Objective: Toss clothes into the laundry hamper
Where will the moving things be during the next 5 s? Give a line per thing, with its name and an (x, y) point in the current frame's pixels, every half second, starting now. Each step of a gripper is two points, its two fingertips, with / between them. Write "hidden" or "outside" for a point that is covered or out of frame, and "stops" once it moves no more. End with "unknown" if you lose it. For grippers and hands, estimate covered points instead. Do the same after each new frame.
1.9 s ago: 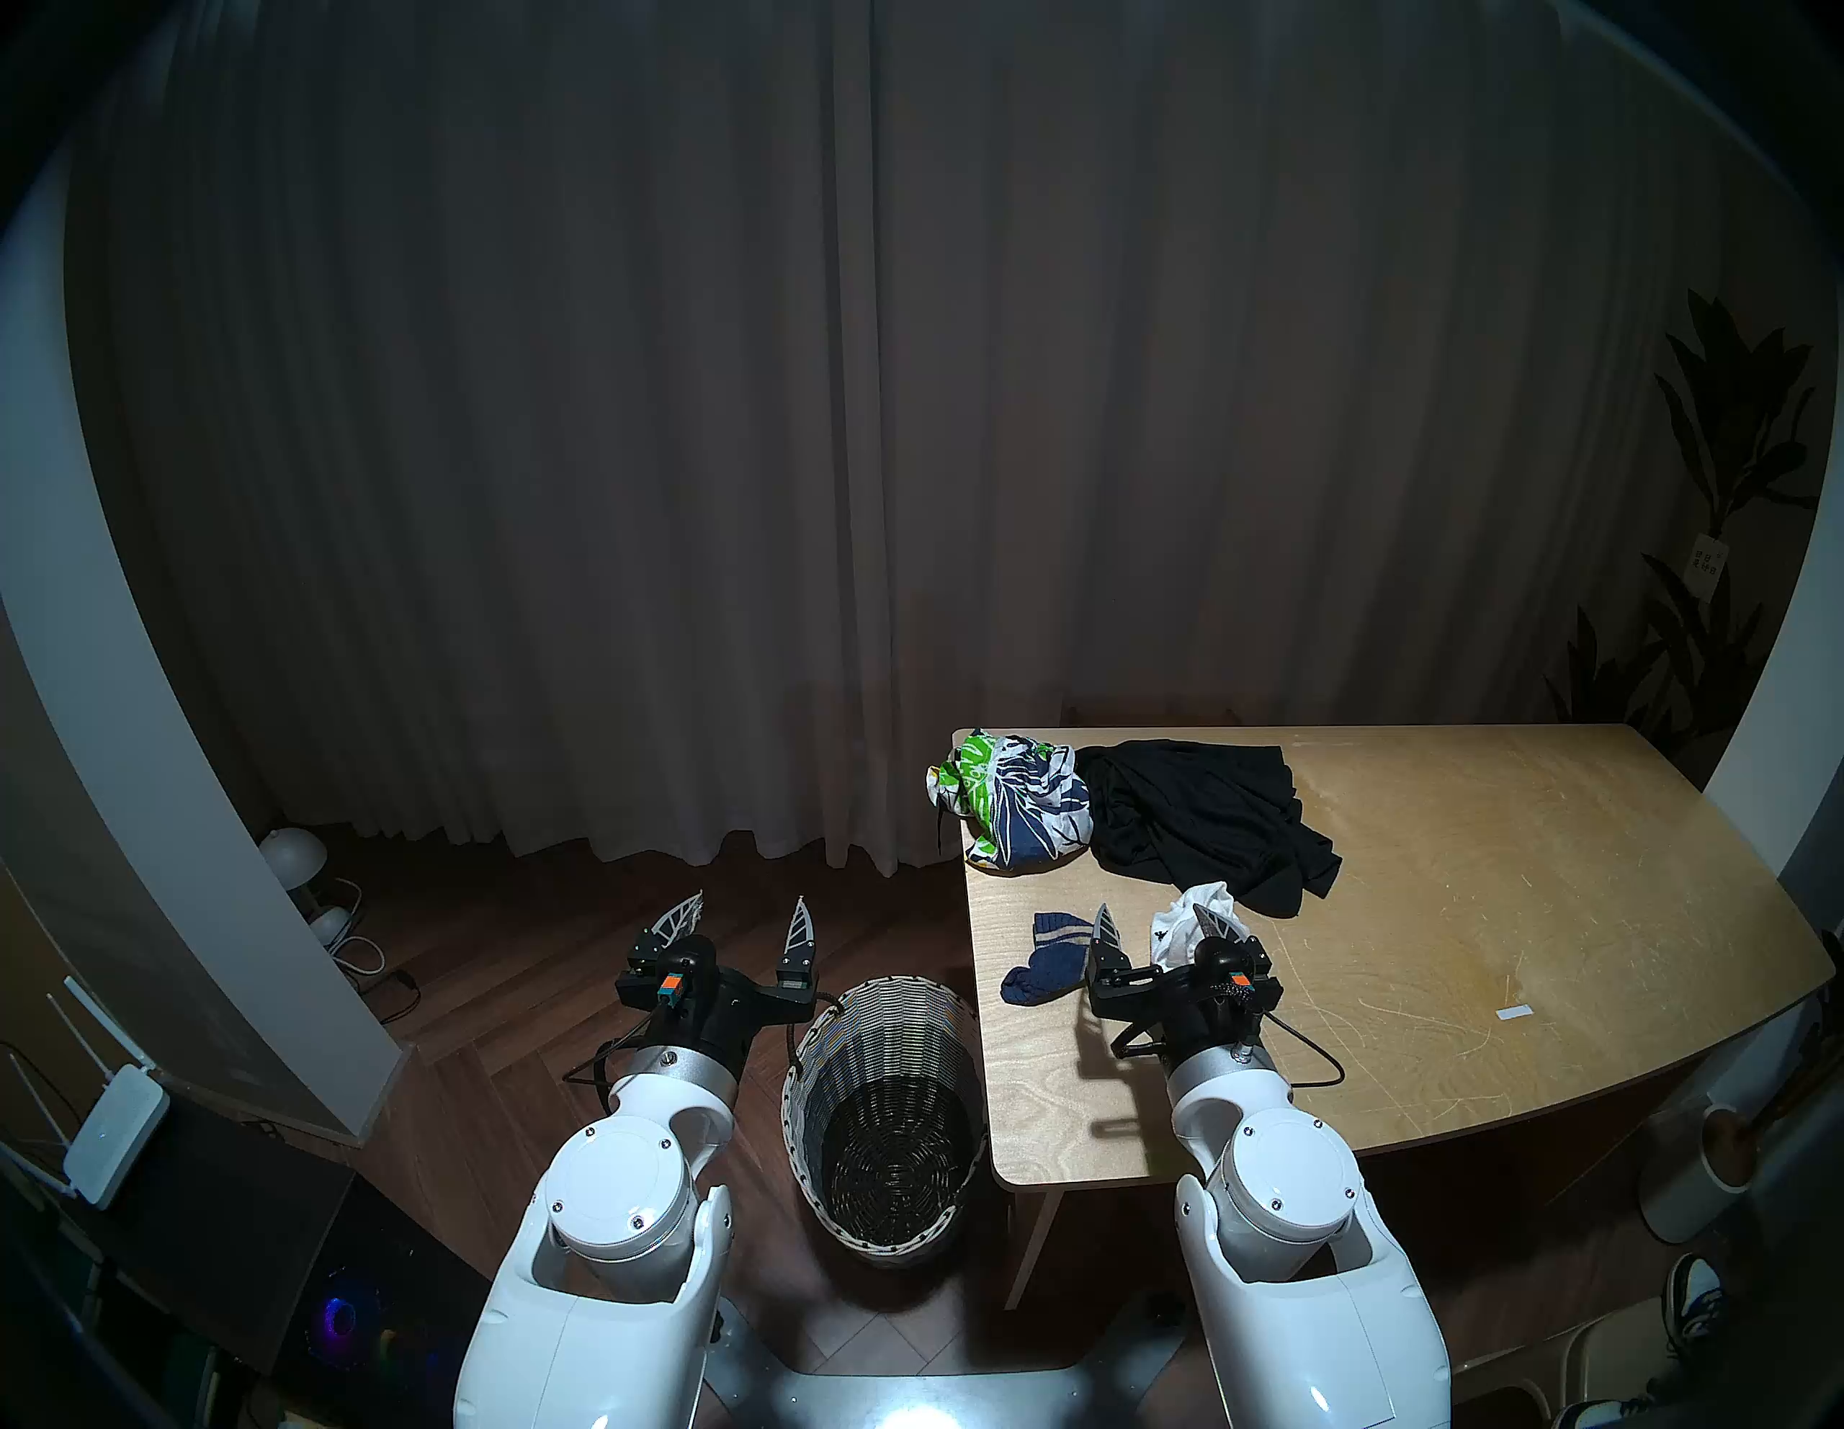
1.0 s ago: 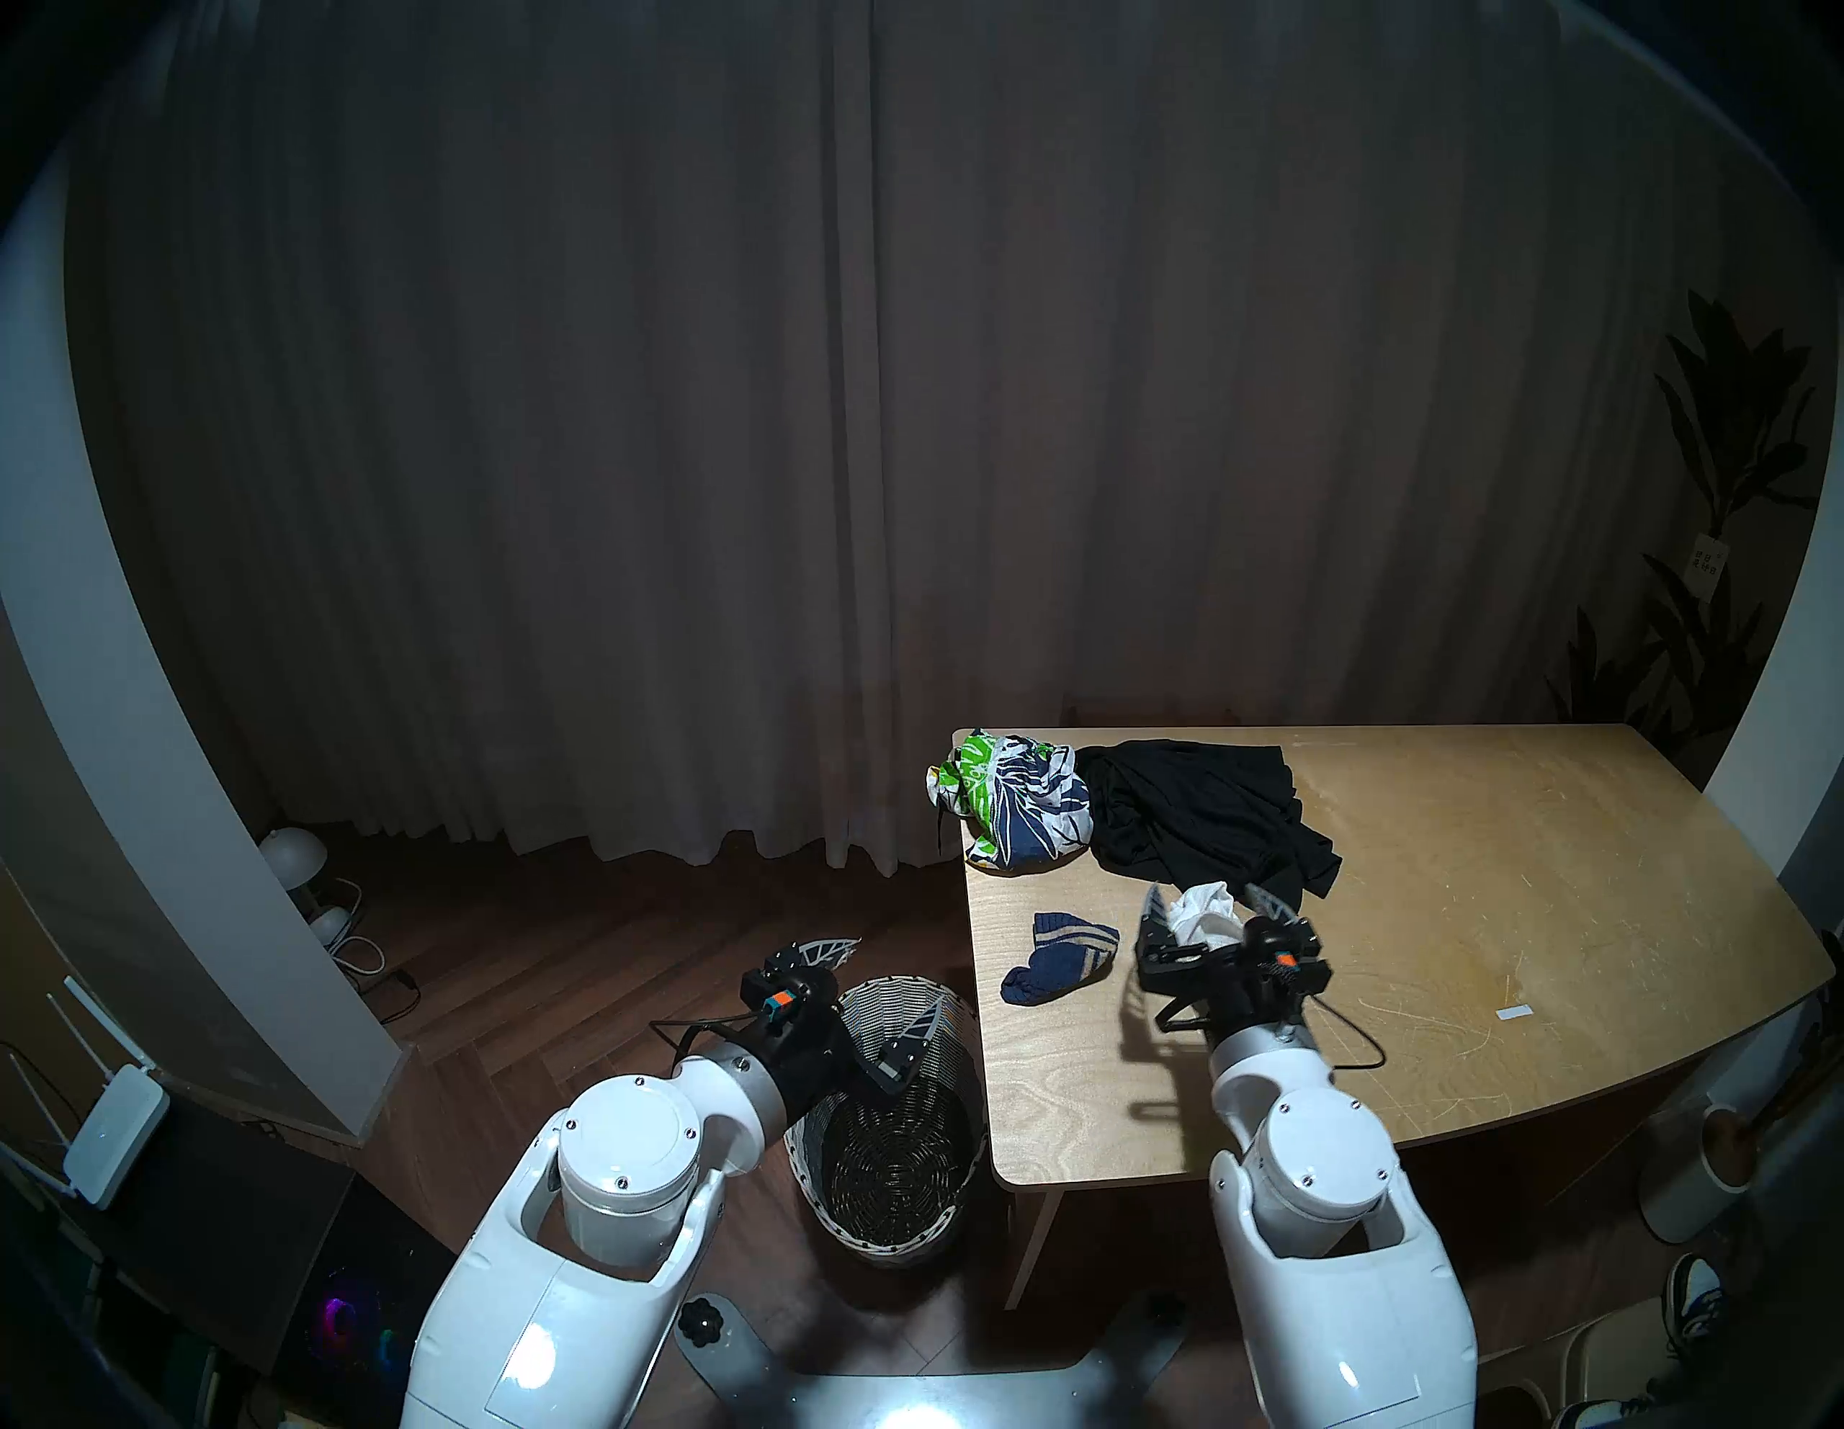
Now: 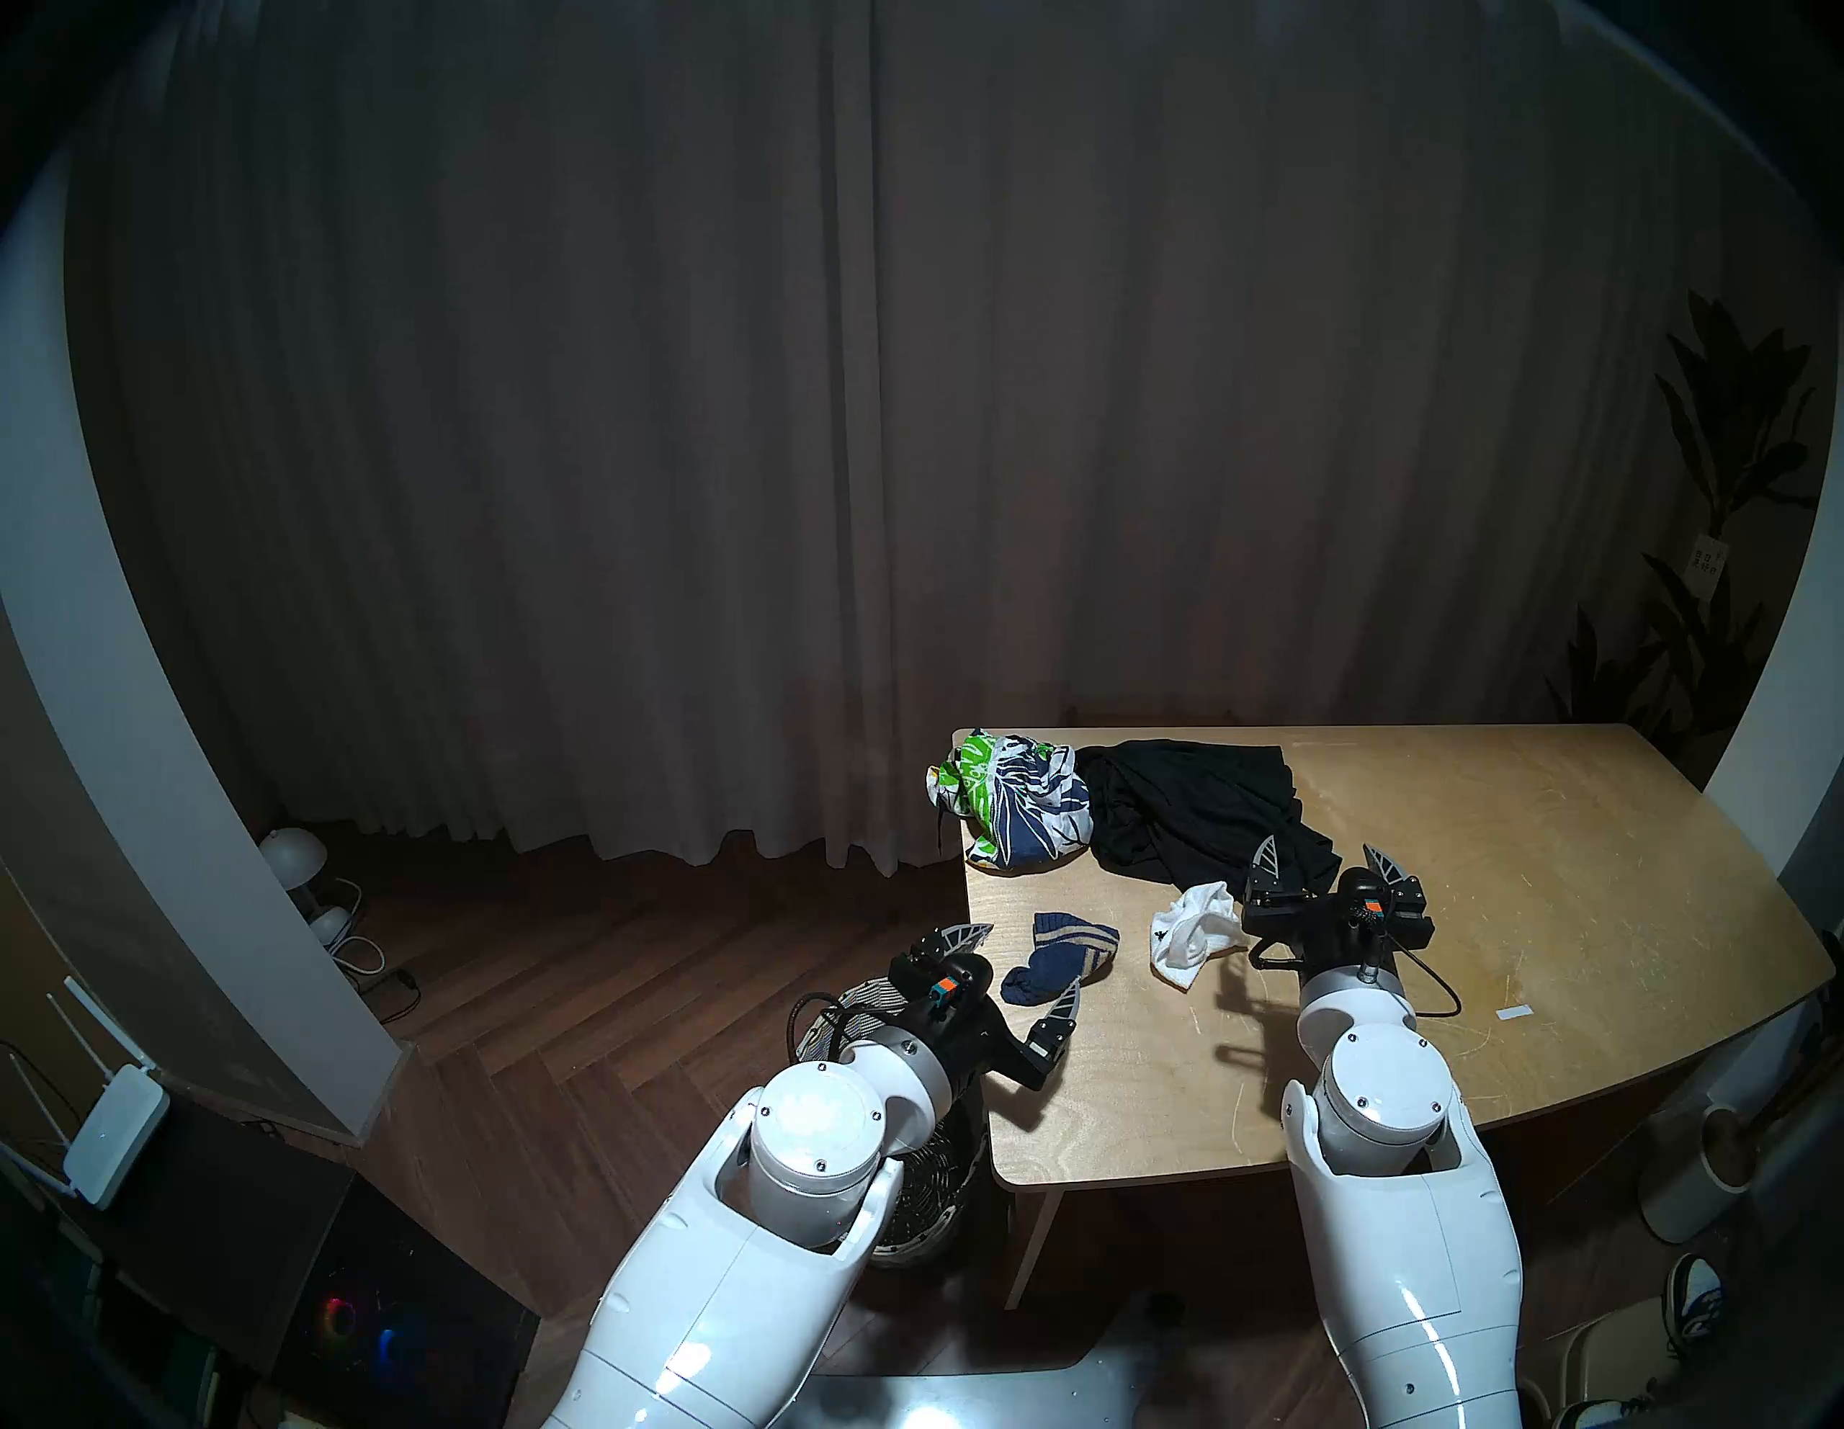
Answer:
navy striped sock: (1060, 957) (1060, 957) (975, 911) (890, 865) (854, 854) (852, 865) (850, 876) (857, 1121) (859, 1170) stops
robot's left gripper: (997, 935)/(1071, 985) (1016, 938)/(1085, 990) (1052, 936)/(1053, 937) (889, 828)/(891, 829) (899, 843)/(901, 844) (841, 858)/(844, 858) (838, 862)/(840, 862) (808, 860)/(880, 878) (766, 850)/(840, 858) (714, 851)/(790, 849) (718, 847)/(795, 845)
robot's right gripper: (1359, 846)/(1271, 839) (1362, 843)/(1273, 835) (1362, 842)/(1274, 833) (1361, 842)/(1273, 833) (1361, 841)/(1273, 832) (1361, 841)/(1273, 832) (1361, 840)/(1273, 832) (1361, 840)/(1273, 831) (1345, 842)/(1258, 834) (1231, 908)/(1152, 899) (1208, 965)/(1174, 957)

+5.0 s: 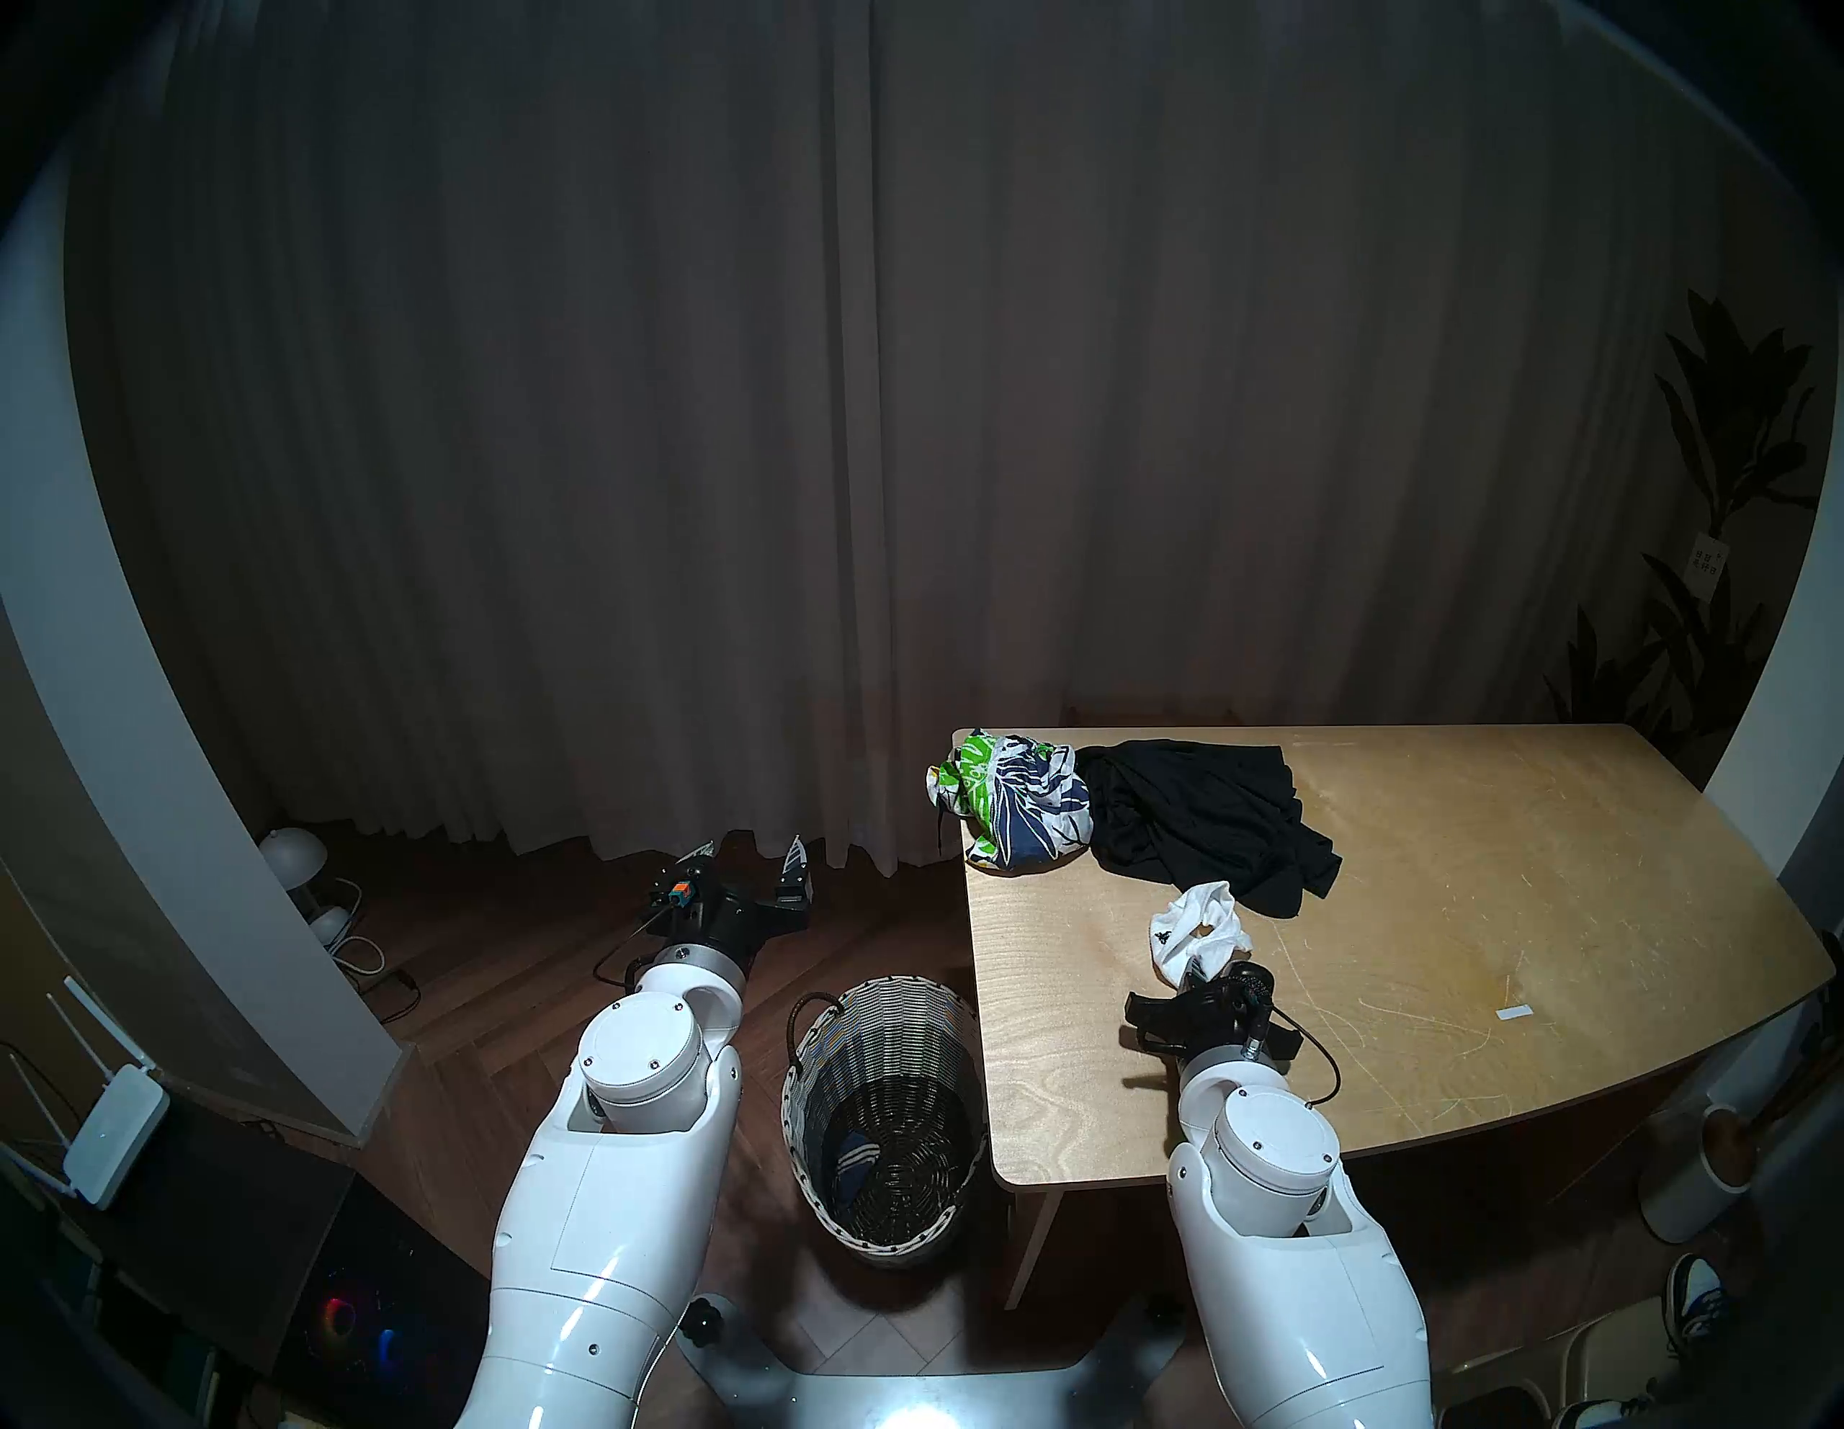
white sock: (1199, 936) (1106, 931) (957, 827) (916, 826) (876, 825) (846, 826) (867, 851) (924, 931) (919, 966) (919, 957) (912, 940)
robot's left gripper: (718, 847)/(795, 845) (720, 847)/(797, 846) (720, 848)/(797, 846) (720, 848)/(797, 846) (720, 848)/(797, 847) (719, 847)/(796, 846) (717, 850)/(794, 848) (718, 849)/(795, 847) (717, 849)/(794, 847) (655, 798)/(735, 799) (674, 798)/(755, 800)
robot's right gripper: (1208, 965)/(1174, 957) (1080, 902)/(1078, 902) (925, 793)/(922, 793) (860, 790)/(857, 791) (828, 749)/(825, 750) (832, 760)/(829, 761) (861, 788)/(858, 789) (915, 887)/(913, 887) (927, 911)/(924, 912) (921, 901)/(918, 902) (904, 896)/(901, 897)

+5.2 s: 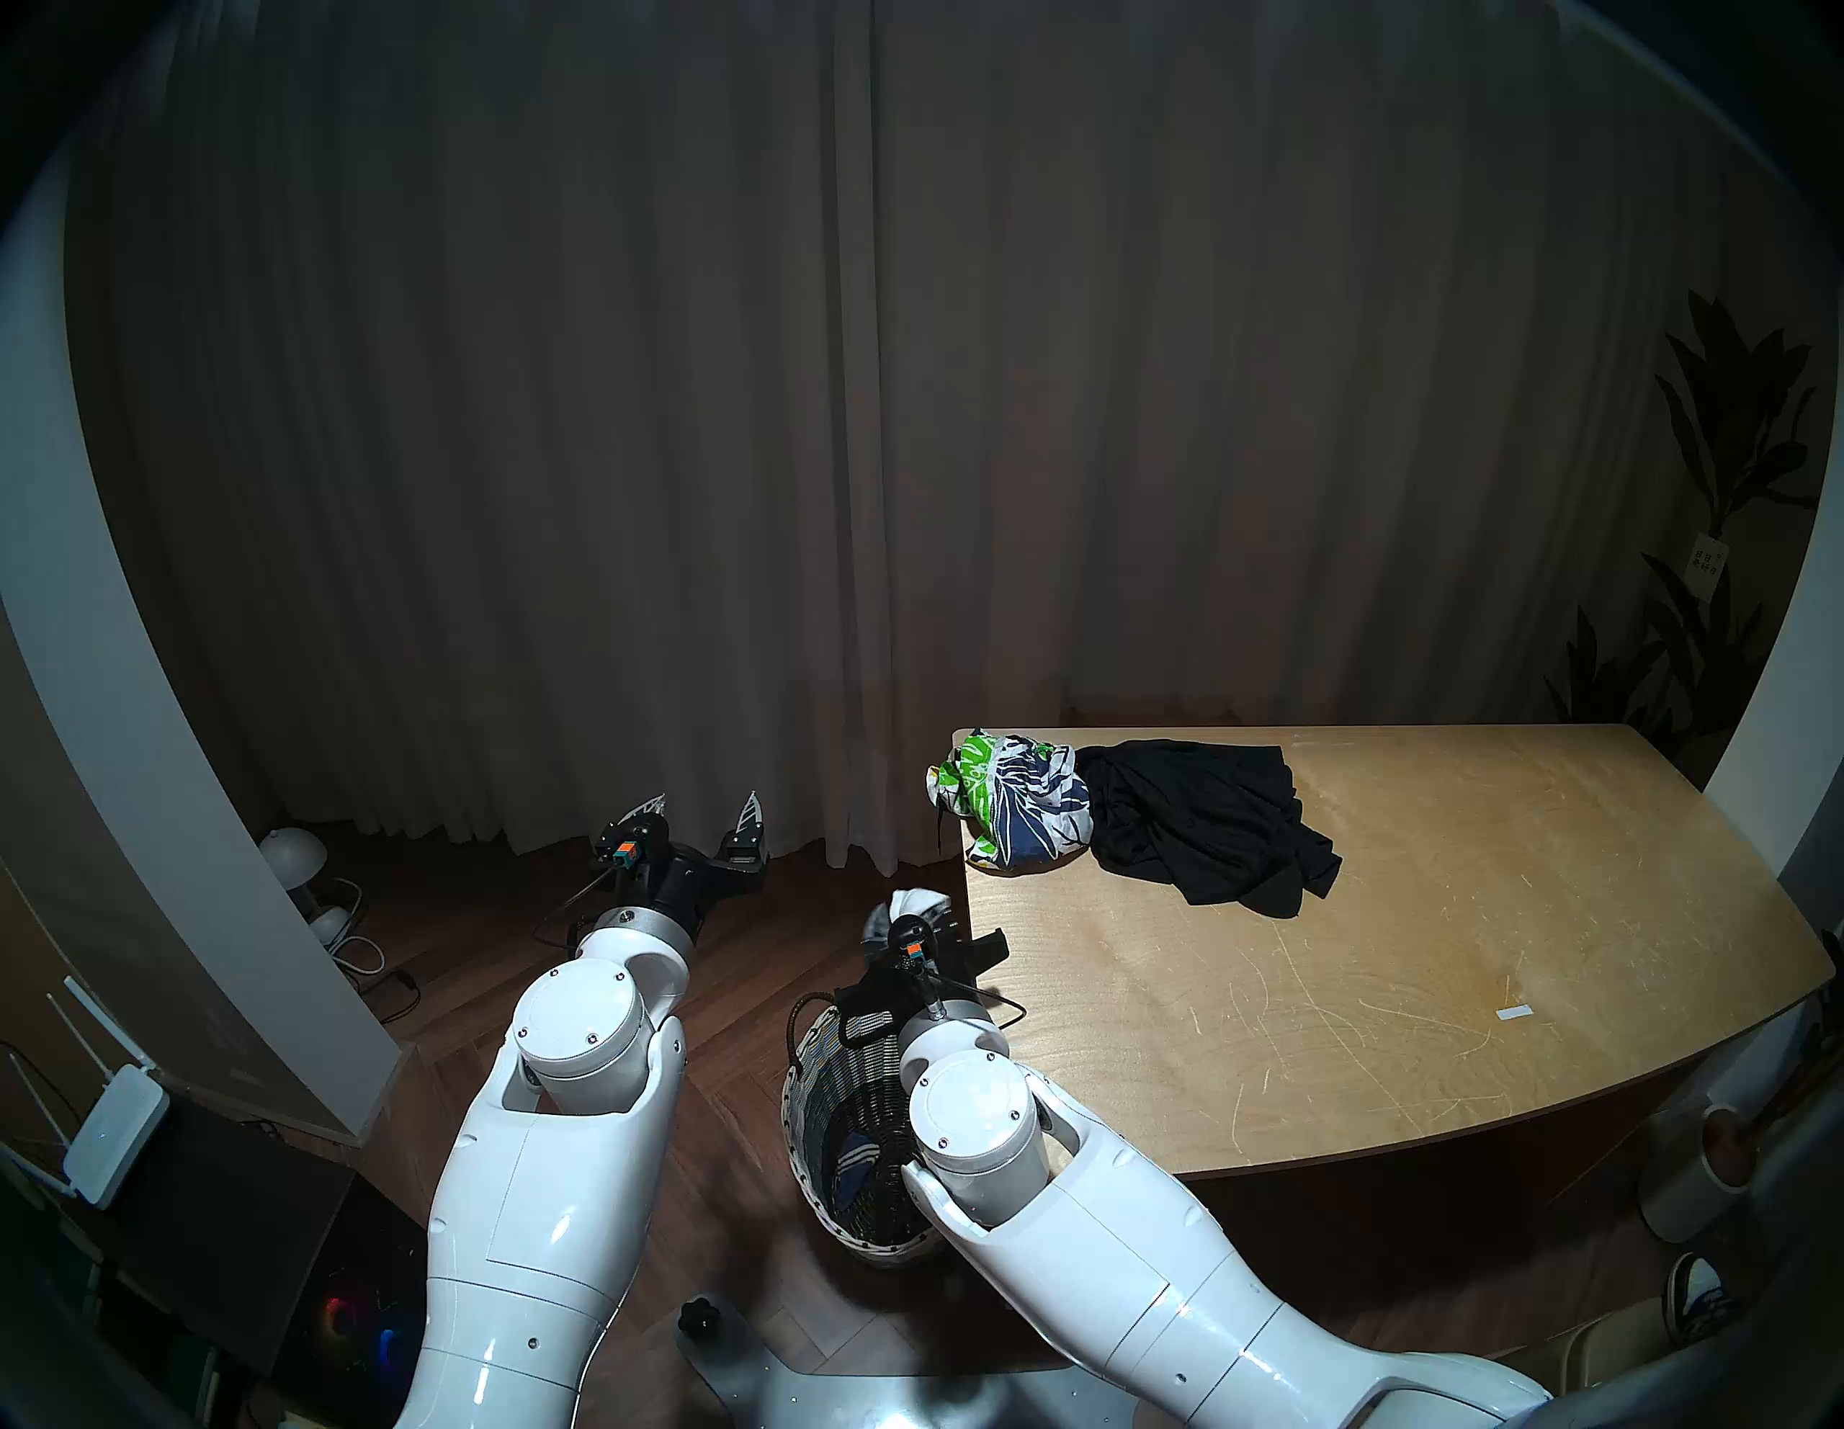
white sock: (908, 931) (925, 1175) stops
robot's left gripper: (668, 800)/(750, 800) (652, 806)/(733, 803) (690, 817)/(770, 813) (727, 821)/(807, 821) (817, 786)/(897, 798) (928, 802)/(1005, 819) (978, 796)/(1053, 814) (976, 777)/(1048, 792) (967, 783)/(1037, 797) stops
robot's right gripper: (894, 903)/(892, 904) (924, 880)/(851, 911) (909, 829)/(832, 860) (1013, 735)/(928, 751) (1219, 800)/(1132, 797) (1322, 892)/(1235, 882) (1346, 923)/(1261, 910) stops

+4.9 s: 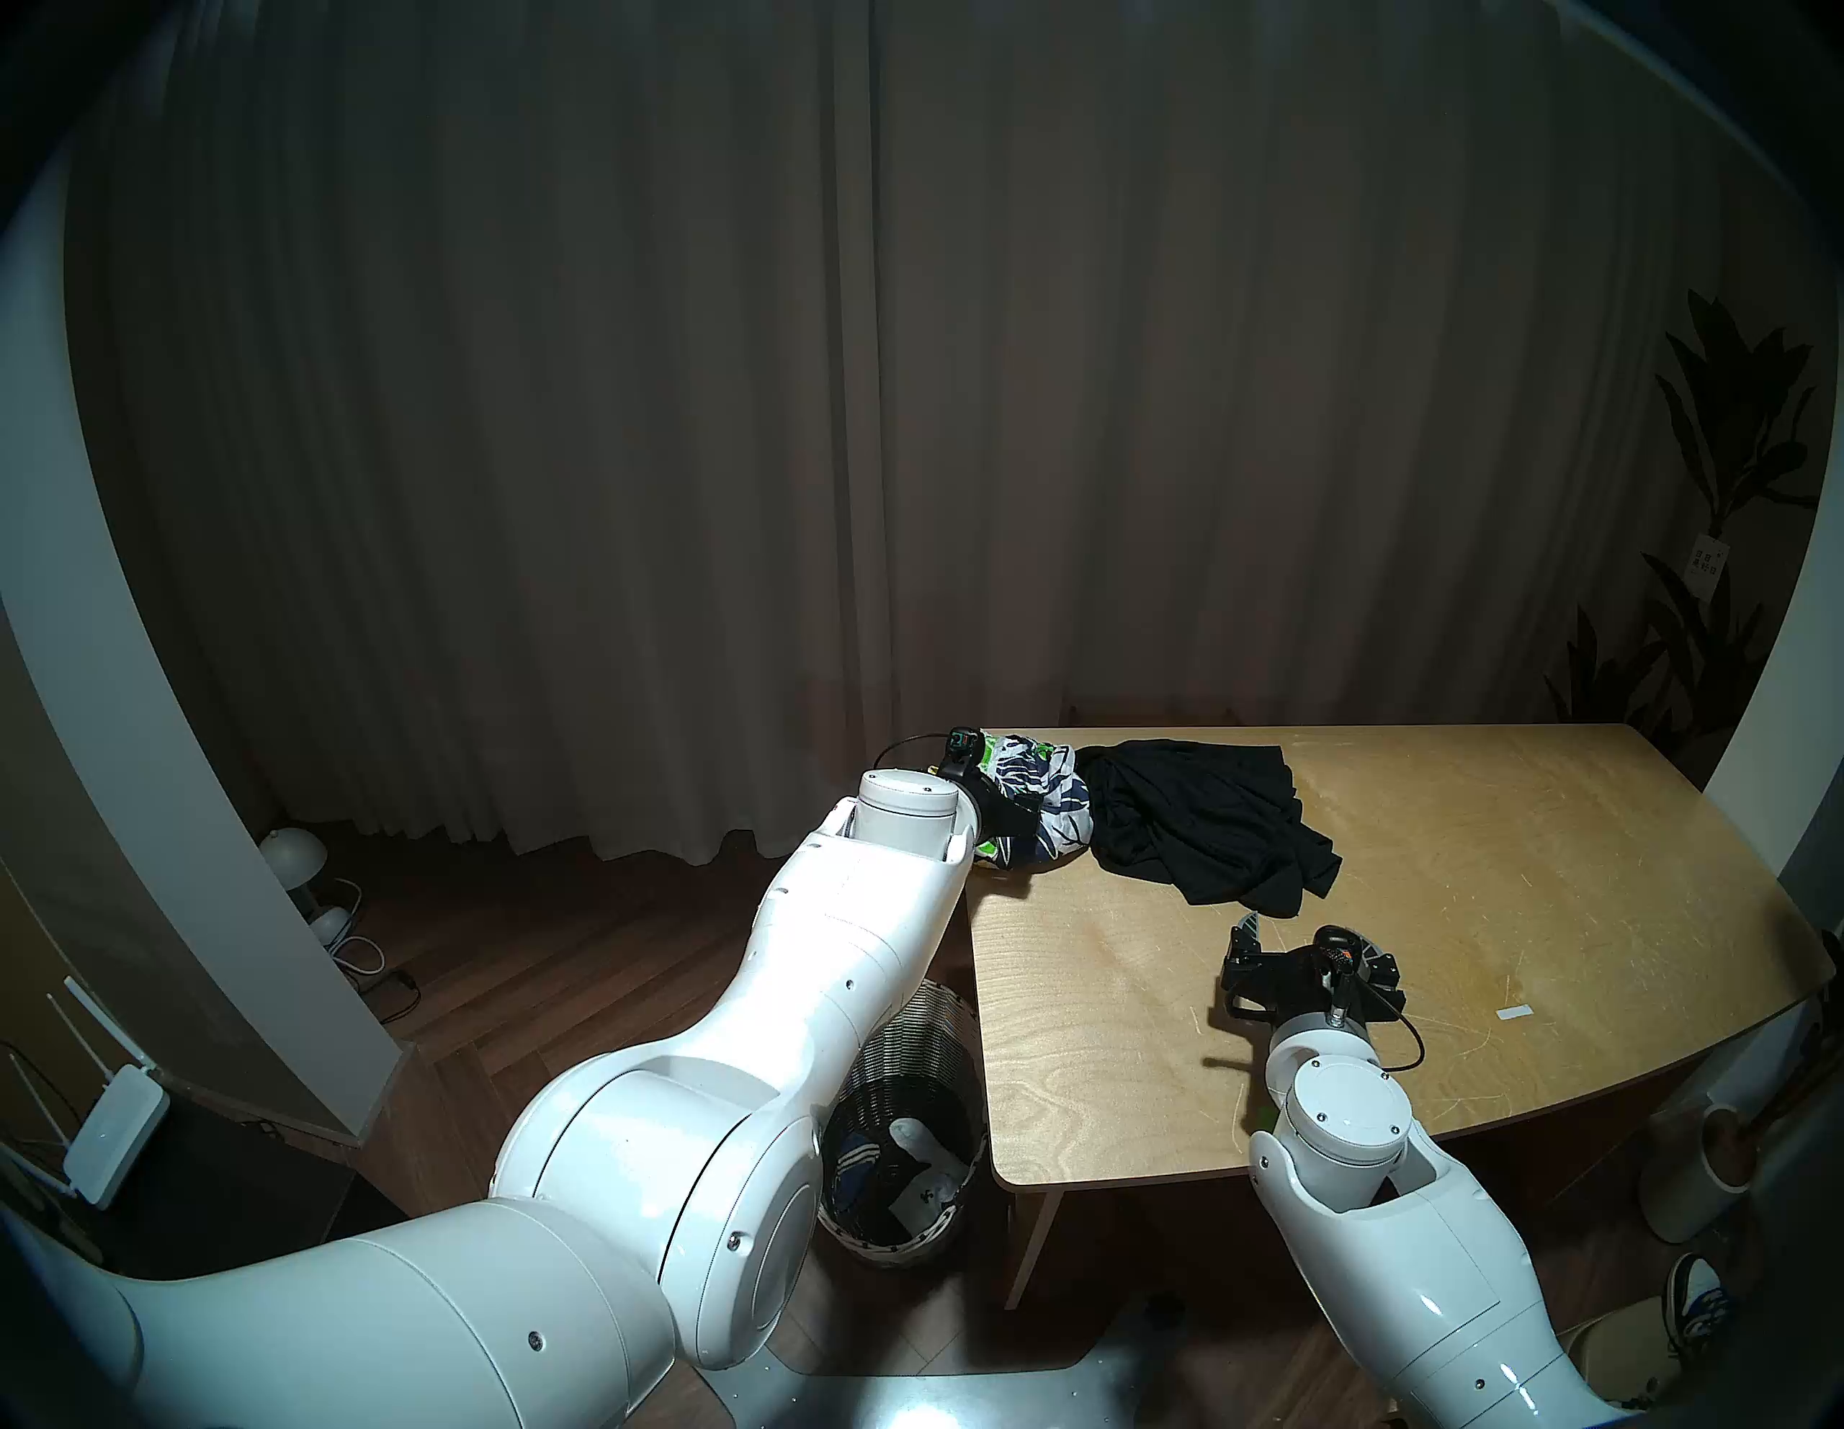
green and white patterned garment: (1014, 801) (1020, 801) (1022, 799) (924, 782) (861, 833) (812, 902) (829, 963) (849, 1000) (868, 1012) (882, 1051) (889, 1113)
robot's left gripper: (963, 785)/(1029, 800) (987, 801)/(1054, 814) (1030, 809)/(1032, 809) (931, 780)/(933, 780) (835, 811)/(837, 811) (820, 909)/(822, 909) (825, 990)/(827, 990) (853, 1009)/(855, 1009) (871, 1010)/(872, 1010) (866, 1006)/(907, 1013) (851, 972)/(912, 978)

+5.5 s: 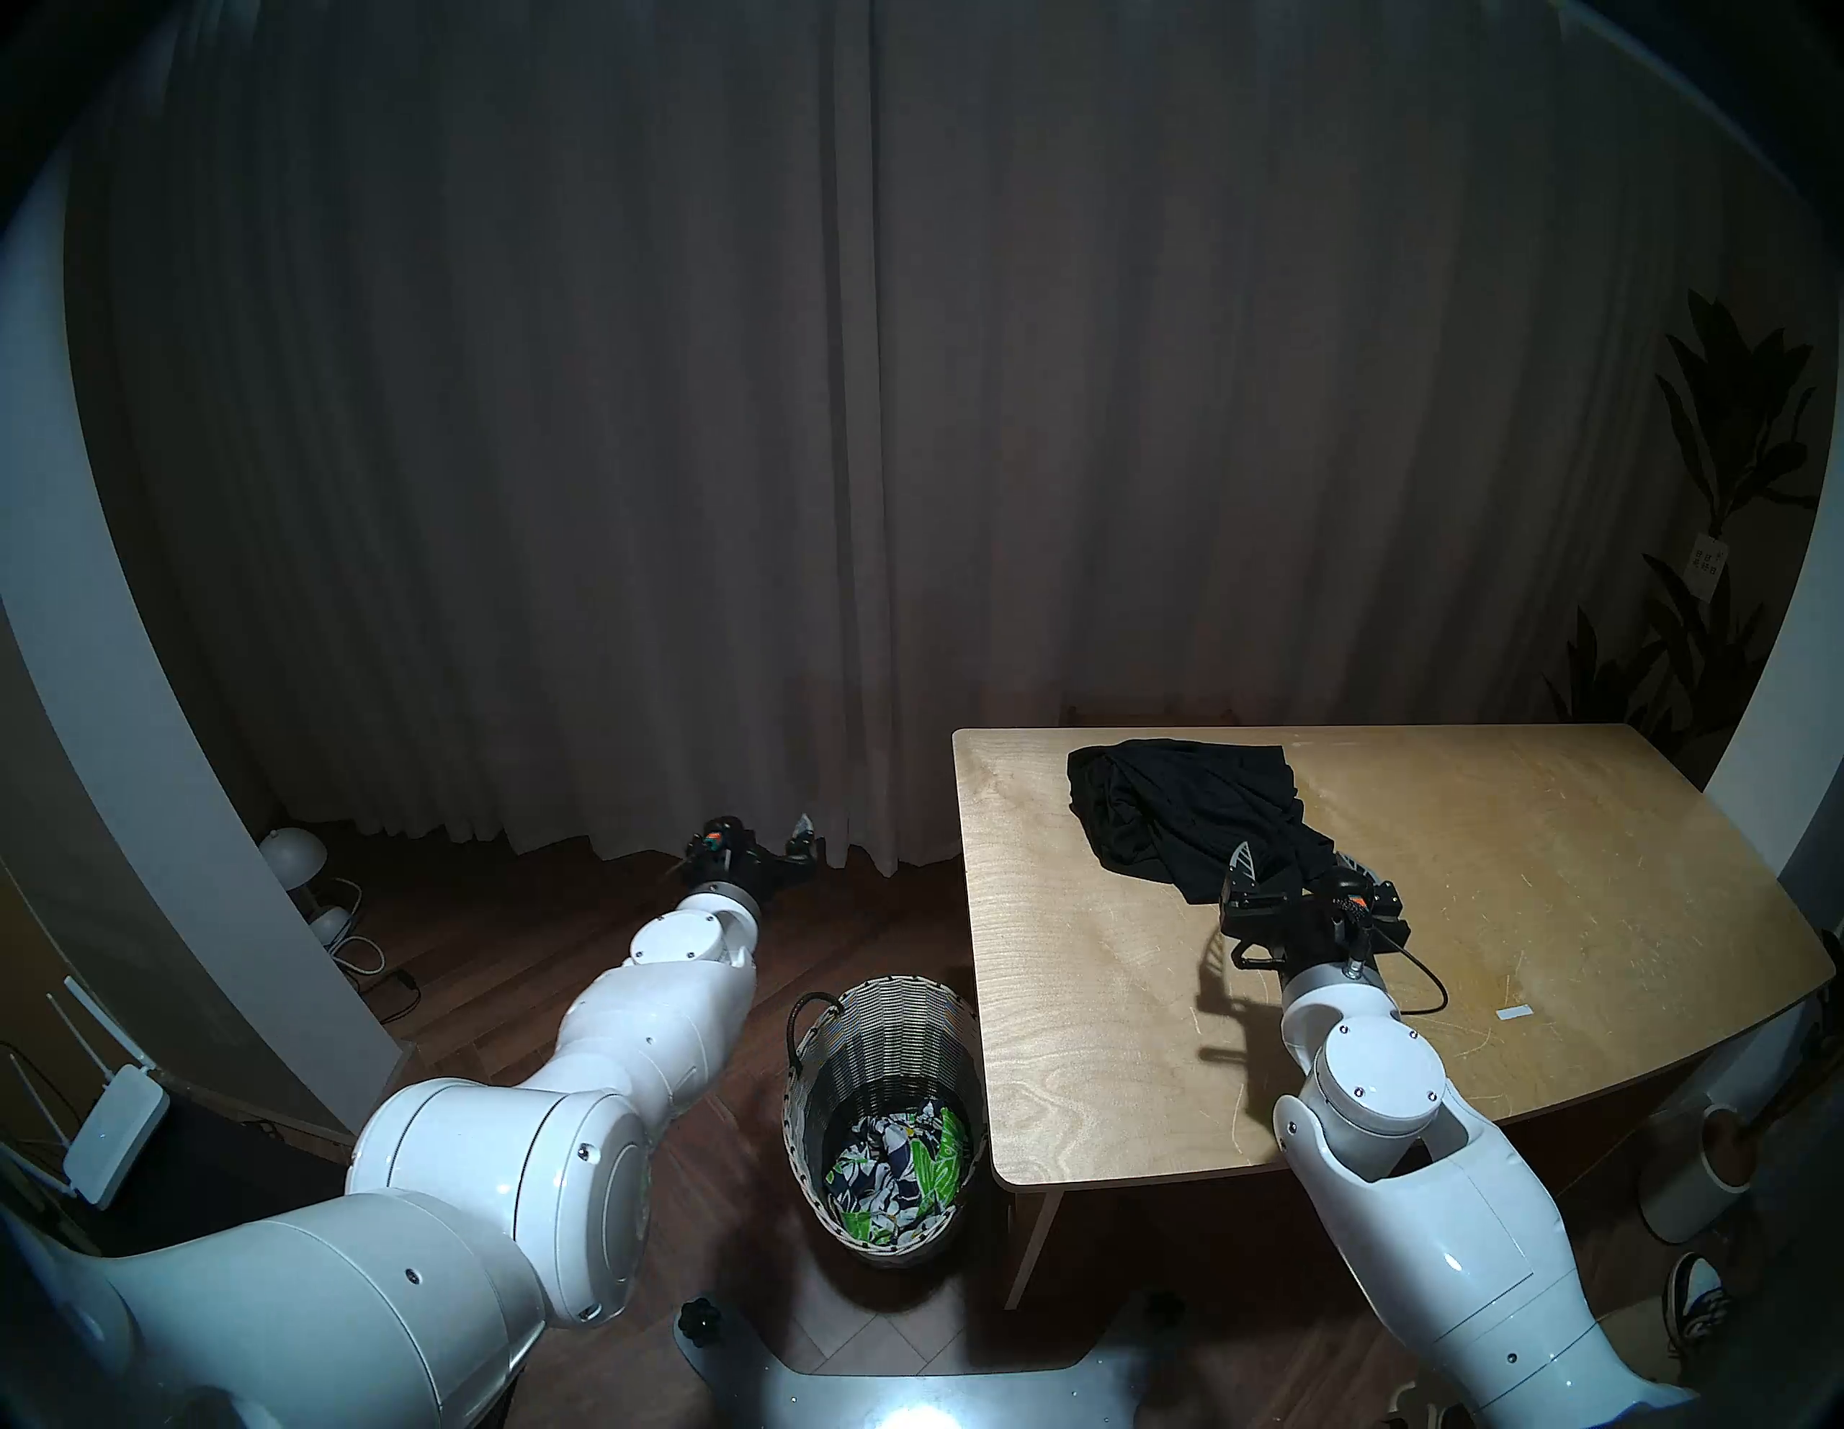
black garment: (1204, 818) (1203, 817) (1202, 816) (1196, 811) (1181, 800) stops
robot's left gripper: (739, 822)/(802, 820) (604, 790)/(671, 782) (565, 768)/(634, 758) (577, 738)/(647, 728) (609, 685)/(681, 678) (618, 662)/(694, 658) (595, 650)/(678, 646) (563, 649)/(653, 645) (576, 652)/(671, 651) (597, 660)/(695, 662) (577, 653)/(683, 654)
robot's right gripper: (1330, 853)/(1245, 844) (1286, 841)/(1205, 841) (1268, 875)/(1191, 880) (1266, 866)/(1193, 875) (1192, 841)/(1122, 856) (1120, 770)/(1050, 792) (1114, 670)/(1039, 686) (1123, 723)/(1052, 732) (1137, 782)/(1070, 786) (1142, 810)/(1076, 812) (1104, 812)/(1102, 812)

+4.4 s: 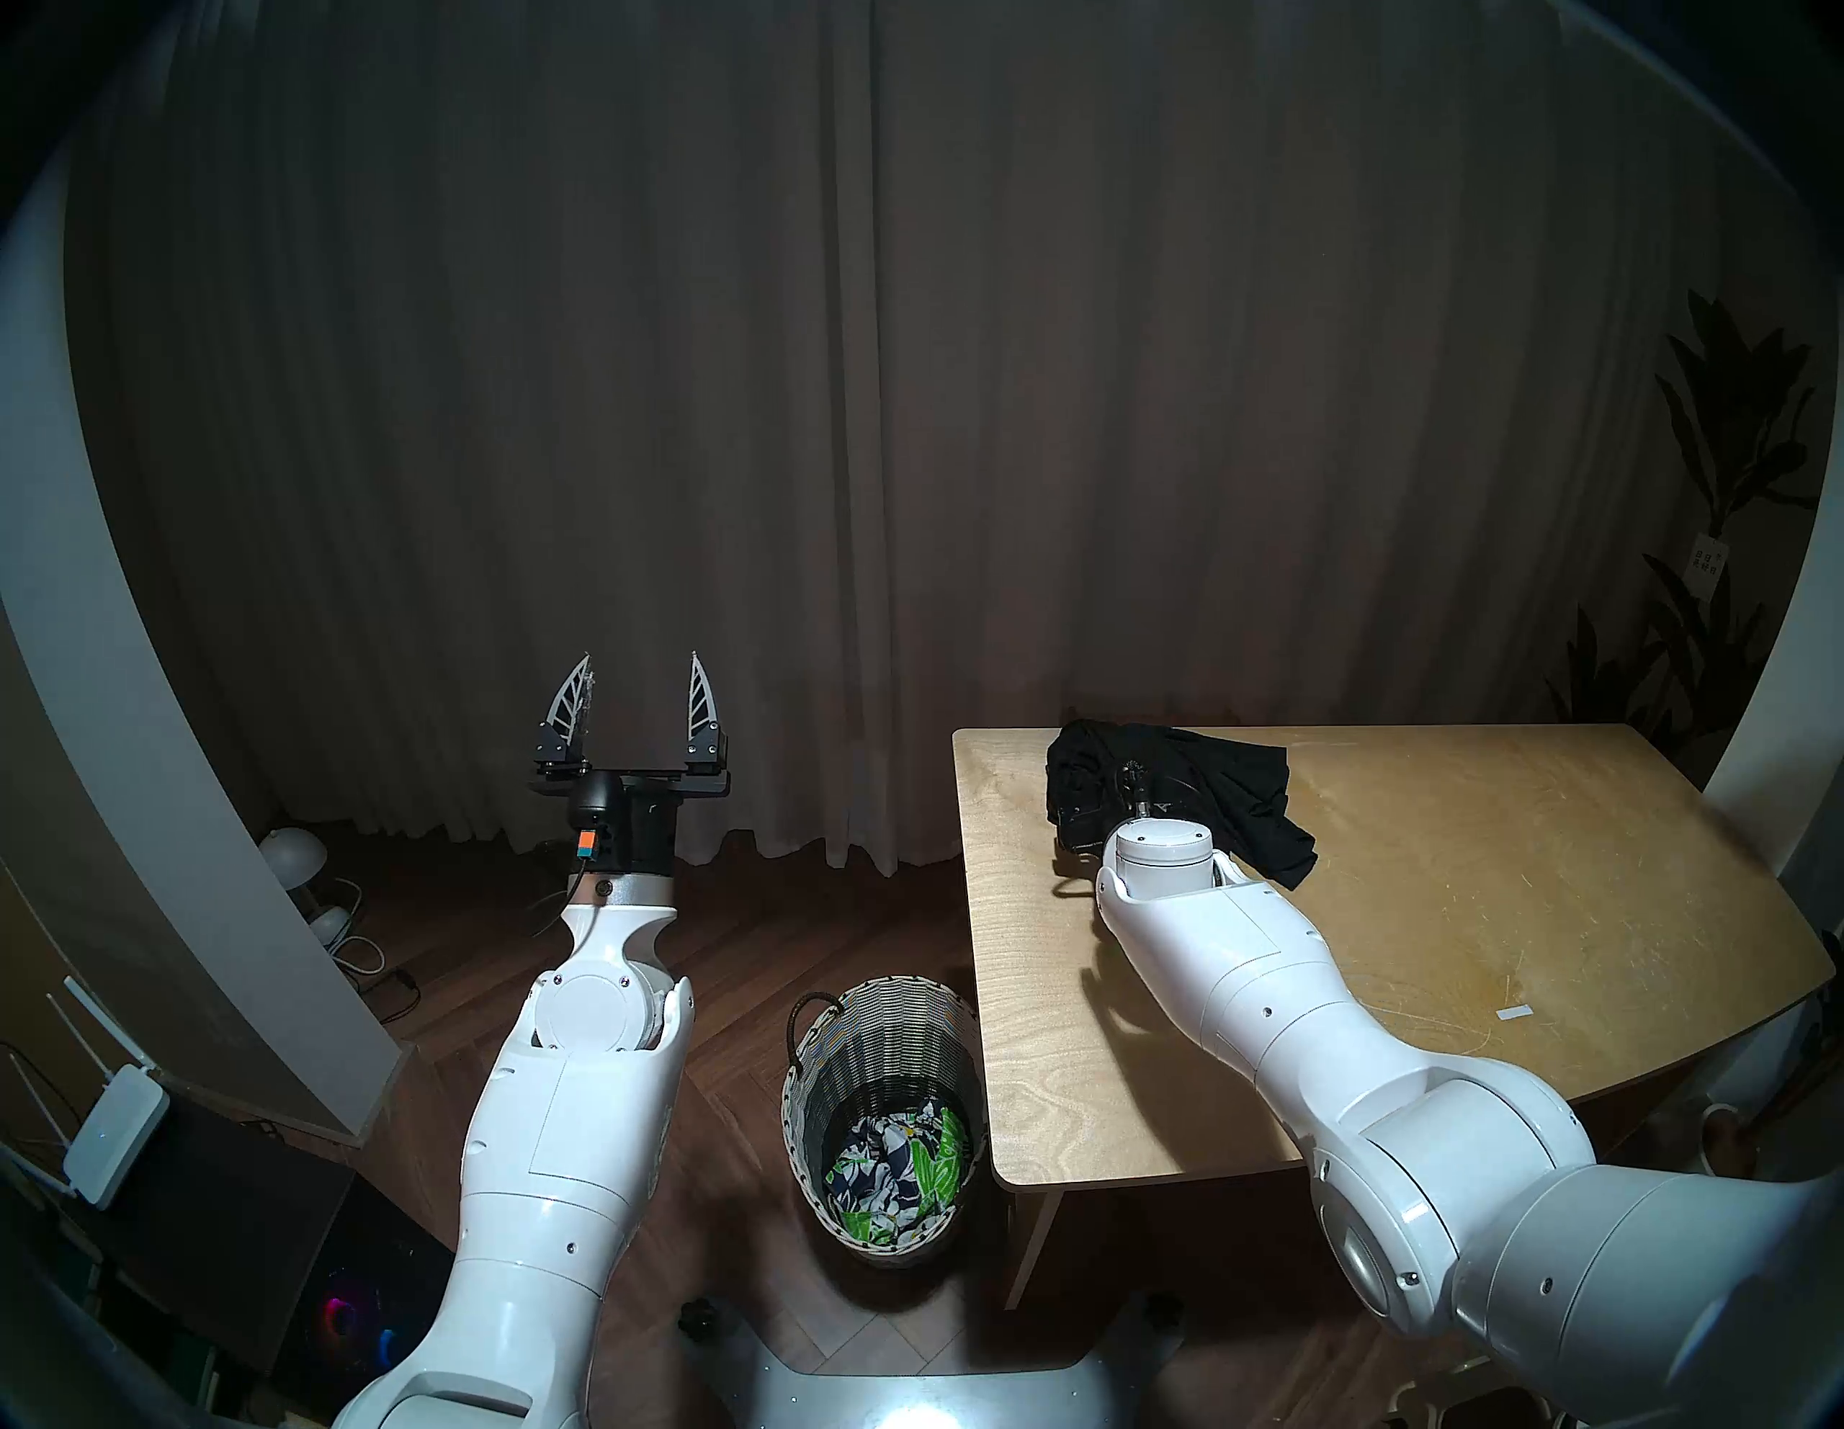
black garment: (1176, 795) (1170, 793) (1110, 785) (971, 776) (833, 778) (694, 781) (785, 914) (857, 1050) (900, 1041) (897, 1022) (884, 1010)
robot's left gripper: (594, 659)/(692, 660) (587, 653)/(691, 655) (569, 648)/(680, 648) (578, 659)/(690, 659) (535, 697)/(648, 693) (466, 763)/(584, 751) (431, 853)/(551, 838) (420, 941)/(539, 921) (421, 966)/(540, 950) (401, 974)/(519, 959) (394, 960)/(507, 946)
robot's right gripper: (1143, 808)/(1077, 810) (1106, 814)/(1103, 814) (1032, 780)/(1030, 780) (898, 691)/(896, 691) (769, 647)/(767, 647) (715, 661)/(712, 661) (766, 835)/(763, 836) (884, 982)/(882, 983) (904, 948)/(902, 949) (890, 935)/(888, 936) (858, 895)/(856, 896)

